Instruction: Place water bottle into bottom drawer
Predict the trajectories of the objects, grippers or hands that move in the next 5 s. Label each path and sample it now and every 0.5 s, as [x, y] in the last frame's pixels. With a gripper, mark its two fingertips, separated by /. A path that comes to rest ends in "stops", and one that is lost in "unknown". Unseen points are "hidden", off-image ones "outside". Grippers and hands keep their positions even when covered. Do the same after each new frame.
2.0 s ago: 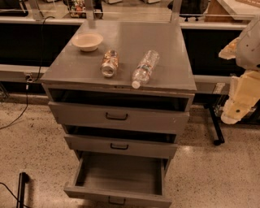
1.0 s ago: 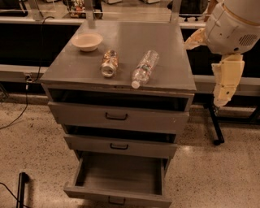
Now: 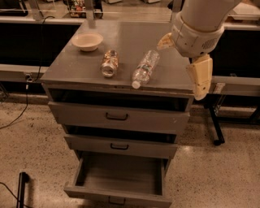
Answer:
clear plastic water bottle: [146, 68] [146, 68] [146, 68] [146, 68] [146, 68] [146, 68] [146, 68] [147, 69] [152, 71] [153, 73] [154, 76]
robot gripper with yellow fingers: [157, 48]/[198, 100] [157, 44]/[202, 89] [152, 41]/[199, 84] [140, 40]/[189, 80] [125, 43]/[173, 78] [121, 47]/[168, 79] [117, 50]/[162, 78] [127, 56]/[166, 77] [141, 67]/[162, 78] [143, 70]/[161, 82] [145, 74]/[160, 86]

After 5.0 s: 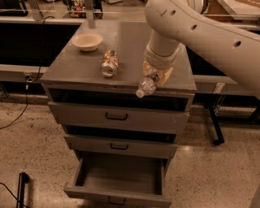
clear plastic water bottle: [154, 76] [160, 73] [164, 72] [169, 74] [177, 90] [179, 106] [178, 116] [177, 133] [175, 145] [170, 148] [156, 153]
robot gripper with yellow fingers: [145, 74]/[160, 86] [151, 68]/[165, 81] [156, 65]/[169, 80] [162, 66]/[173, 82] [171, 82]/[180, 98] [174, 100]/[179, 115] [175, 110]/[178, 125] [174, 127]/[177, 141] [173, 138]/[175, 154] [168, 139]/[169, 156] [155, 144]/[154, 160]

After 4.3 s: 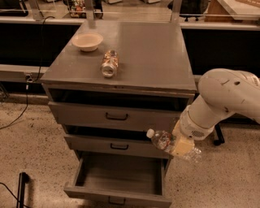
clear plastic water bottle: [175, 146] [160, 151] [146, 156] [136, 159] [136, 160] [139, 165] [141, 167] [142, 168] [141, 167] [139, 167] [137, 169]
robot gripper with yellow fingers: [173, 138]/[174, 155] [159, 142]/[159, 159] [145, 146]/[144, 163] [135, 149]/[133, 165] [135, 150]/[133, 166] [139, 155]/[136, 171] [142, 158]/[139, 174] [144, 160]/[141, 174] [142, 160]/[140, 174] [140, 161]/[137, 174] [139, 162]/[136, 175]

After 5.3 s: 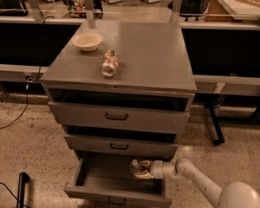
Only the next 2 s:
clear plastic water bottle: [137, 170] [135, 172] [127, 169] [117, 163] [107, 156]
robot gripper with yellow fingers: [138, 163]/[135, 176] [136, 164]/[133, 178] [138, 163]/[133, 183] [142, 162]/[136, 190] [145, 161]/[139, 196]

